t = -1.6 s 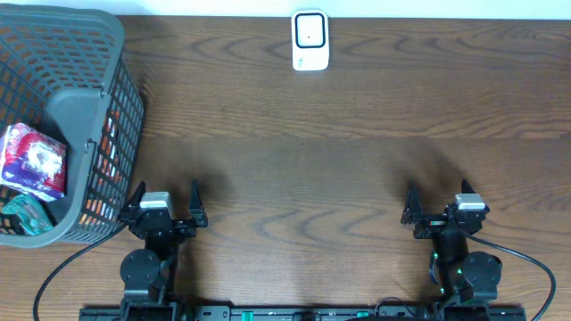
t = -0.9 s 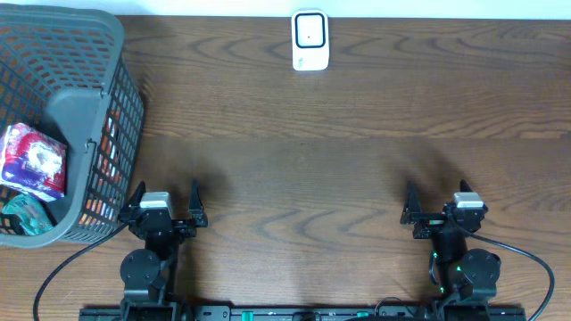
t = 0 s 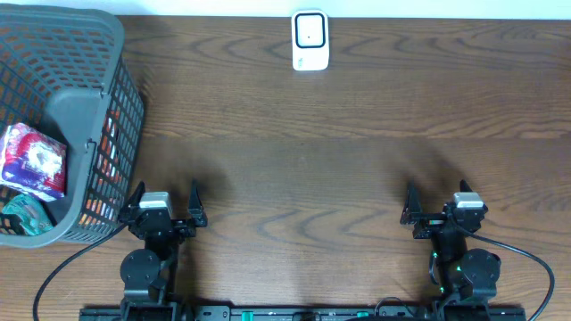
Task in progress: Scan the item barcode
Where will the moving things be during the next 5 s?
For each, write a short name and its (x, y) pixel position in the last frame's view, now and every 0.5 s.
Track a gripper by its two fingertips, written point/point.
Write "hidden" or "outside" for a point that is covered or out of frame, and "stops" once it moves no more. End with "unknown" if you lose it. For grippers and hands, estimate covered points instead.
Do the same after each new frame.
pink and purple packet: (32, 161) (32, 161) (32, 161) (32, 161) (34, 161) (37, 160) (42, 140) (54, 43) (178, 5) (291, 70) (335, 123)
robot's left gripper: (145, 184)/(193, 182) (160, 169)/(214, 193) (56, 62)/(136, 64) outside outside/(40, 152) (3, 171)/(40, 169) (12, 155)/(17, 154) outside (158, 3)/(164, 4) (289, 87)/(293, 86) (330, 131)/(349, 126)

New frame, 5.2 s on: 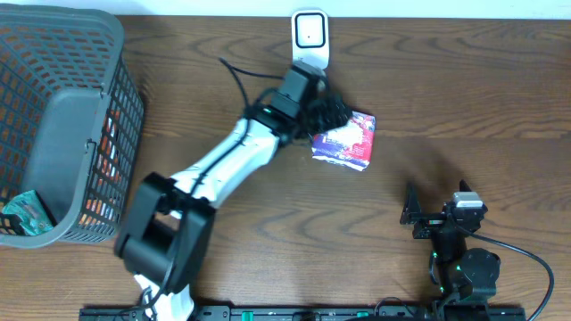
pink and purple packet: (344, 138) (344, 138) (344, 138) (344, 138) (344, 138) (344, 138) (344, 138) (344, 138) (344, 138) (348, 138) (358, 138)
red snack bar: (109, 147) (109, 147) (109, 147) (109, 147) (107, 148) (69, 111) (62, 44) (189, 52) (282, 111) (302, 144) (315, 144)
robot's left gripper: (326, 118)/(350, 110) (75, 7)/outside outside/(22, 98) (61, 142)/(95, 125) (99, 149)/(124, 137) (87, 115)/(88, 114) outside (236, 27)/(238, 27) (291, 120)/(292, 120) (317, 144)/(318, 144) (307, 118)/(329, 114)

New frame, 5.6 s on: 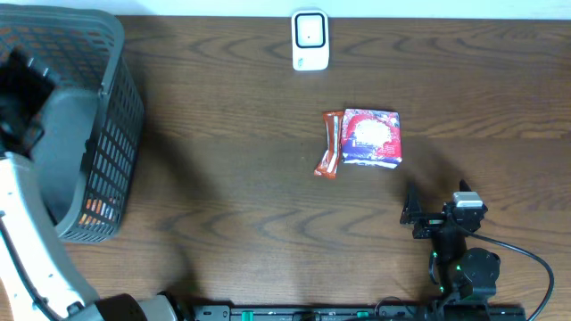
small orange pack: (97, 212) (97, 212) (97, 212) (99, 204) (36, 137) (106, 63) (267, 100) (304, 138) stops
robot's left gripper: (12, 96)/(48, 56) (44, 198)/(57, 152) (77, 219)/(87, 180) (90, 204)/(93, 190) (38, 147)/(39, 141) (23, 40)/(26, 32) (282, 86)/(288, 86) (290, 117)/(327, 118) (45, 33)/(99, 3) outside outside/(22, 162)

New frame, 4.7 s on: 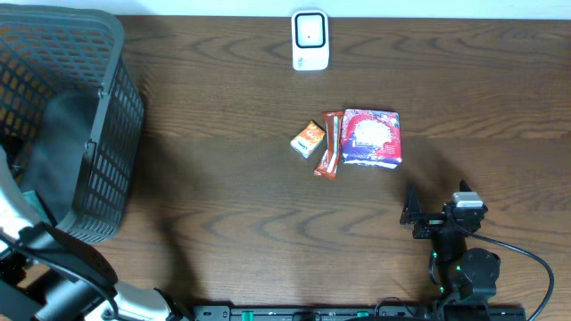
teal packet: (27, 214) (27, 214) hidden hidden hidden hidden hidden (283, 119) (284, 126) (287, 139) (288, 143)
robot's left gripper: outside (3, 209)/(32, 170) (21, 223)/(49, 187) (19, 232)/(47, 197) (16, 231)/(43, 200) (14, 195)/(16, 192) (30, 38)/(33, 34) (271, 90)/(275, 90) (268, 115)/(294, 119) (213, 108)/(256, 110) (212, 113)/(255, 115)
robot's right gripper: (410, 183)/(458, 182) (410, 183)/(458, 182) (410, 183)/(458, 182) (410, 183)/(458, 182) (410, 183)/(458, 182) (410, 183)/(458, 182) (410, 183)/(458, 182) (411, 183)/(459, 182) (411, 183)/(459, 182) (413, 178)/(462, 177) (397, 181)/(441, 160)

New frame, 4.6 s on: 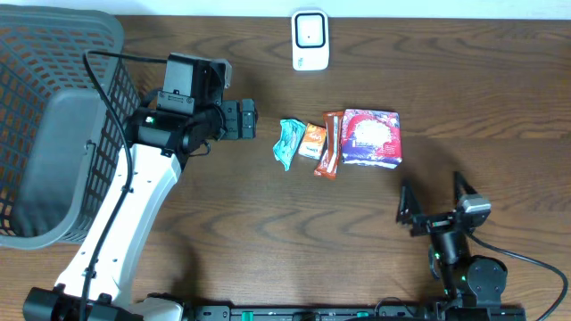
pink and purple packet: (371, 138) (371, 138) (371, 138) (371, 138) (398, 122) (437, 102) (405, 124) (385, 127) (386, 126) (387, 127) (385, 112)
robot's right gripper: (404, 179)/(449, 171) (401, 161)/(450, 148) (385, 124)/(424, 123) (384, 137)/(405, 140) (404, 131)/(404, 131) (461, 107)/(461, 107) (356, 120)/(380, 114) (405, 87)/(431, 90) (347, 109)/(379, 100) (356, 137)/(381, 131) (374, 105)/(375, 105)

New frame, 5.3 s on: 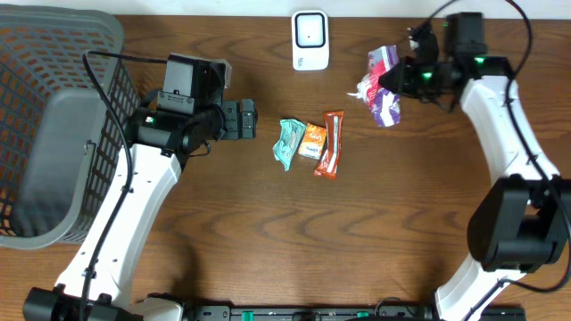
pink and purple packet: (380, 86) (395, 121) (413, 124) (409, 125) (375, 57) (336, 21) (394, 40) (517, 80) (525, 89) stops
robot's right gripper: (381, 81)/(382, 81) (412, 112)/(422, 124) (431, 98)/(464, 110) (411, 127)/(428, 130) (390, 82)/(390, 82) (329, 29)/(329, 29) (419, 48)/(419, 48) (533, 81)/(535, 90) (461, 34)/(476, 58) (336, 112)/(360, 117) (331, 141)/(347, 139)

